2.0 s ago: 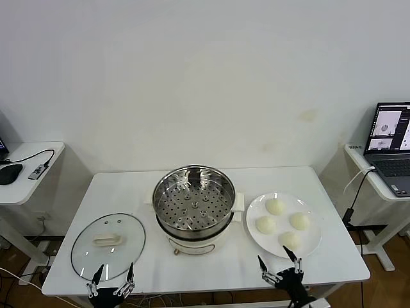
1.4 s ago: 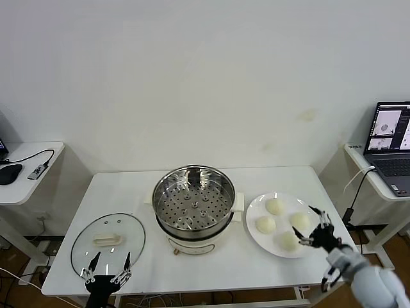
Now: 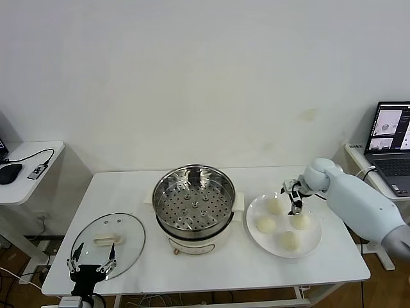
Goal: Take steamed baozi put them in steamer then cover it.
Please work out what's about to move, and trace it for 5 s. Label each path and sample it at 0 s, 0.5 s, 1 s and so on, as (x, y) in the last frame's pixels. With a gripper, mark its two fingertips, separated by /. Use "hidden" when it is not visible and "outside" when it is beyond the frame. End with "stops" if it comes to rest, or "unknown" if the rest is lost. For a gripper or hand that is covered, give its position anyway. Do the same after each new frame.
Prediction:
white baozi: (275, 206) (275, 206) (275, 206) (276, 205) (262, 178) (241, 158) (202, 166) (191, 180) (191, 185) stops
robot's left gripper: (84, 242)/(115, 243) (82, 242)/(113, 243) (82, 242)/(112, 243) (82, 241)/(112, 242) (89, 241)/(118, 242) (90, 241)/(119, 241) (90, 241)/(119, 240) (89, 238)/(118, 237) (89, 237)/(119, 236) (87, 235)/(117, 234) (85, 233)/(115, 233)
robot's right gripper: (279, 196)/(285, 216) (274, 196)/(279, 215) (273, 200)/(277, 215) (276, 195)/(279, 207) (264, 164)/(267, 177) (217, 150)/(224, 164) (188, 168)/(200, 178) (183, 182)/(196, 188) (182, 183)/(200, 189) (189, 170)/(210, 182) (240, 166)/(254, 187)

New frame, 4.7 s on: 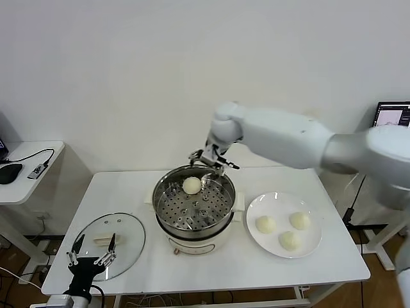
white baozi: (265, 225) (265, 225) (265, 225) (265, 225) (265, 225) (265, 223) (265, 209) (249, 187) (207, 178) (187, 187) (172, 201)
robot's left gripper: (85, 233)/(115, 233) (86, 233)/(116, 233) (82, 234)/(112, 234) (79, 235)/(109, 235) (78, 235)/(109, 235) (78, 235)/(109, 235) (79, 232)/(110, 232) (82, 230)/(112, 230) stops
robot's right gripper: (207, 163)/(226, 179) (258, 175)/(269, 198) (272, 201)/(281, 223) (266, 211)/(273, 232) (264, 215)/(271, 236) (264, 217)/(269, 232) (268, 197)/(273, 212) (248, 162)/(252, 178) (197, 173)/(200, 189) (177, 189)/(178, 206) (173, 193)/(173, 211)

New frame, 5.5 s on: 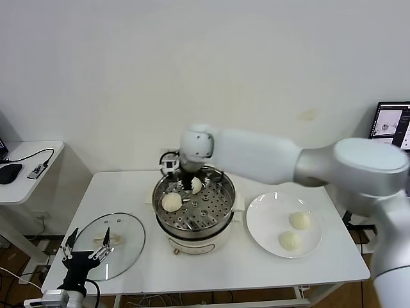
white baozi: (290, 241) (290, 241) (290, 241) (290, 241) (290, 241) (288, 234) (286, 216) (267, 193) (227, 172) (196, 195) (195, 212)
robot's right gripper: (188, 177)/(192, 200) (247, 181)/(255, 205) (283, 208)/(294, 232) (288, 225)/(298, 248) (287, 231)/(296, 253) (287, 233)/(292, 249) (286, 216)/(290, 231) (265, 169)/(269, 184) (207, 172)/(216, 187) (186, 196)/(201, 207) (186, 211)/(204, 217)

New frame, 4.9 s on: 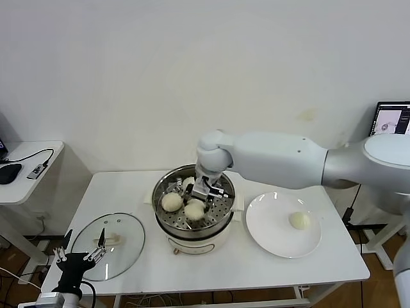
white baozi: (195, 210) (195, 219) stops
white baozi: (299, 221) (299, 221) (299, 221) (299, 221) (299, 221) (299, 221) (299, 221) (299, 220) (287, 207) (267, 184) (246, 176)
robot's left gripper: (73, 229)/(105, 228) (75, 228)/(106, 228) (74, 227)/(106, 227) (75, 225)/(106, 225) (79, 225)/(110, 226) (79, 227)/(110, 228) (77, 228)/(108, 228) (77, 228)/(108, 228) (78, 227)/(110, 228) (84, 225)/(115, 226) (83, 224)/(114, 225)
robot's right gripper: (185, 210)/(203, 216) (185, 220)/(204, 224) (184, 205)/(208, 213) (224, 171)/(240, 190) (281, 183)/(289, 206) (300, 199)/(306, 221) (301, 210)/(306, 231) (300, 213)/(303, 230) (299, 204)/(301, 218) (273, 172)/(275, 188) (232, 167)/(232, 183)

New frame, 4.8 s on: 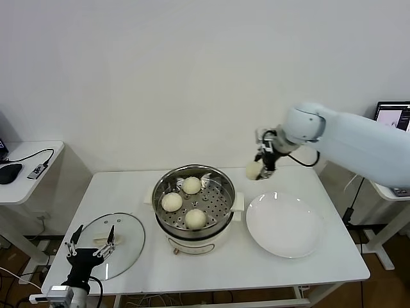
white baozi: (255, 171) (233, 183) (211, 195) (212, 196) stops
robot's left gripper: (84, 224)/(115, 225) (80, 225)/(112, 225) (81, 226)/(112, 226) (80, 225)/(111, 226) (80, 225)/(111, 226) (79, 227)/(110, 227) (73, 228)/(105, 231) (59, 230)/(85, 242) (84, 233)/(94, 250) (99, 226)/(104, 242) (102, 219)/(106, 235)
robot's right gripper: (249, 164)/(250, 180) (215, 177)/(215, 193) (214, 189)/(214, 205) (215, 187)/(215, 207) (214, 182)/(214, 205) (215, 172)/(208, 195) (245, 160)/(226, 179) (314, 187)/(287, 195) (350, 207)/(320, 210) (360, 218)/(330, 220) (359, 224)/(329, 226)

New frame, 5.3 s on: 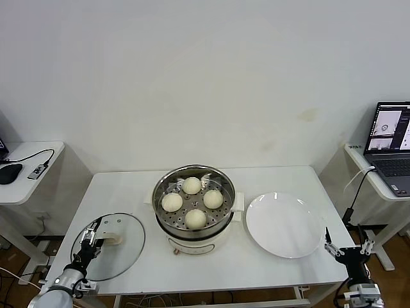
glass lid with cream handle: (108, 246) (107, 245) (101, 243) (92, 230) (85, 208) (136, 201) (169, 197) (183, 196) (193, 197) stops
robot's left gripper: (103, 217)/(107, 233) (105, 219)/(107, 229) (103, 222)/(103, 224) (81, 212)/(82, 214) (82, 181)/(83, 183) (136, 174)/(137, 176) (169, 170)/(169, 171) (188, 168)/(188, 170) (194, 171)/(195, 173) (194, 172)/(195, 174) (196, 173)/(196, 176)
robot's right gripper: (358, 226)/(327, 228) (352, 228)/(323, 230) (349, 227)/(320, 230) (346, 226)/(317, 230) (340, 227)/(312, 232) (332, 232)/(304, 237) (329, 234)/(301, 240) (327, 236)/(299, 241) (325, 237)/(298, 242) stops

